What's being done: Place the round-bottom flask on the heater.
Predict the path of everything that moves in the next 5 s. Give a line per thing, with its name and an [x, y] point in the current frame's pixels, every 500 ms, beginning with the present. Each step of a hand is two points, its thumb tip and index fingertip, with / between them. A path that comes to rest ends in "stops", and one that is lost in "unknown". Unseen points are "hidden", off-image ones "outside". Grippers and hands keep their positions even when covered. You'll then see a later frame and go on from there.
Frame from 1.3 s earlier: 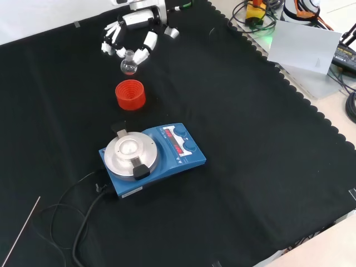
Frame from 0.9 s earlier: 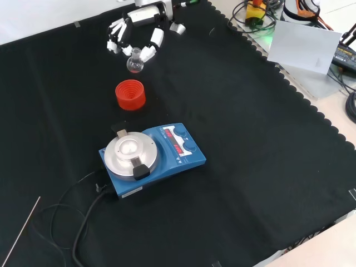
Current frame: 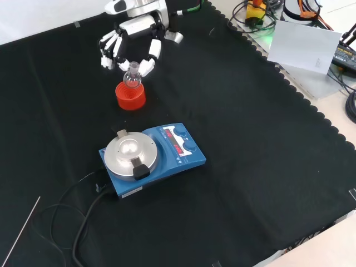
clear glass round-bottom flask: [132, 77] [131, 91] [130, 105] [129, 120] [128, 126] [127, 132] [129, 134] [131, 137] [130, 140] [128, 142] [128, 144]
white five-fingered robot hand: [140, 73]/[127, 68] [139, 87]/[125, 83] [138, 101]/[123, 98] [137, 115]/[122, 113] [136, 121]/[121, 120] [135, 127]/[120, 126] [138, 130]/[122, 129] [139, 133]/[124, 132] [138, 136]/[122, 134] [136, 138]/[121, 136] [136, 139]/[120, 138]

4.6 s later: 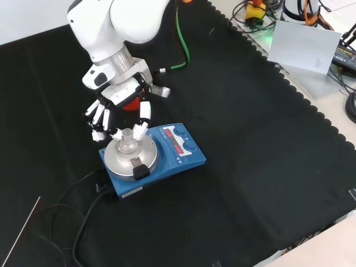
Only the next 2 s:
white five-fingered robot hand: [136, 138]/[120, 136] [135, 139]/[120, 138] [134, 137]/[117, 138] [135, 134]/[110, 137] [139, 126]/[106, 129]

